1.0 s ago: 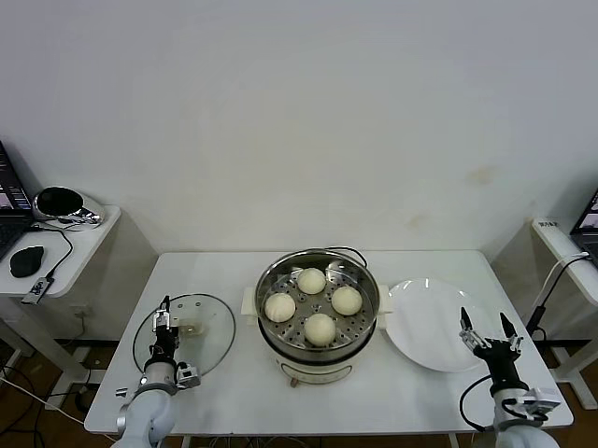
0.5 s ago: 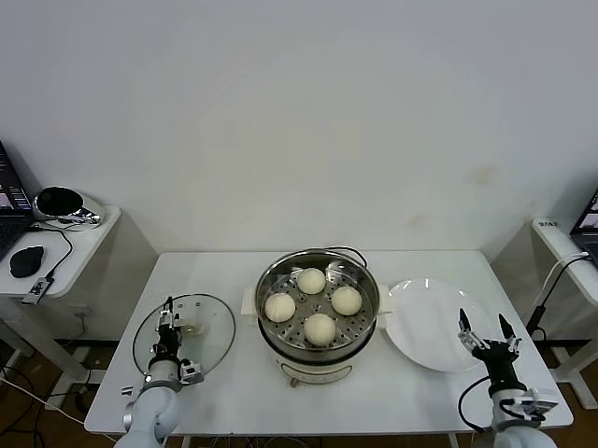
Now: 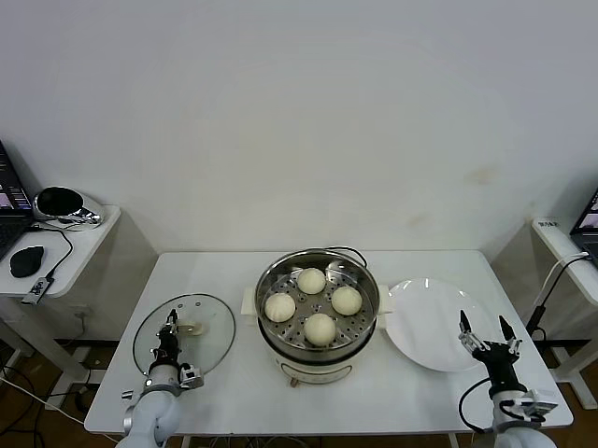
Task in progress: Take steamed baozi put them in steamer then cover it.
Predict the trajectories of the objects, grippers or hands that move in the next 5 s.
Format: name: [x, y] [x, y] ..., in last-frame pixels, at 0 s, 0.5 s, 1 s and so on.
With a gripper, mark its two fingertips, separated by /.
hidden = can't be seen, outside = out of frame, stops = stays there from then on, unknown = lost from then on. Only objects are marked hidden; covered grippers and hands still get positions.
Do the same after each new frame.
glass lid with cream handle: [184, 335] [178, 337] [149, 326] [185, 299] [239, 274] [297, 283] [322, 291] [319, 297] stops
left gripper: [174, 309]/[176, 319] [168, 307]/[170, 317] [134, 295]/[136, 305] [167, 265]/[170, 276] [221, 237]/[222, 249] [283, 242]/[284, 254] [311, 250]/[312, 262] [309, 257]/[310, 268] [308, 259]/[309, 270] [310, 258]/[311, 273] [316, 258]/[317, 283]
right gripper: [462, 310]/[500, 315] [459, 310]/[497, 315] [454, 315]/[491, 321] [458, 321]/[496, 328] [462, 329]/[500, 336] [463, 330]/[502, 338] stops

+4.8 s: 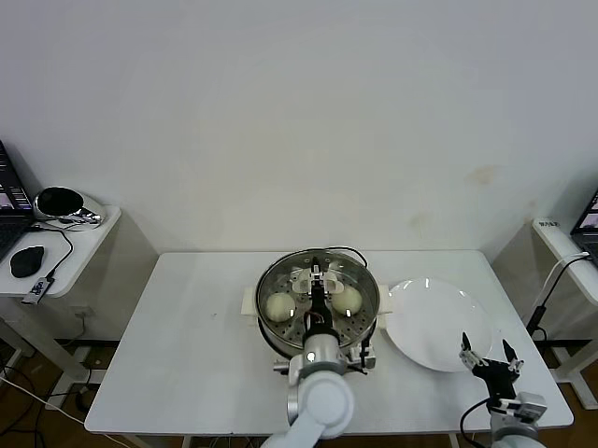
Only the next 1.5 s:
left gripper: [315, 257]/[316, 277] [318, 260]/[318, 292] [228, 271]/[255, 295] [192, 313]/[233, 325]
right gripper: [464, 332]/[504, 339] [464, 333]/[505, 341] [455, 333]/[495, 338] [439, 348]/[479, 351]

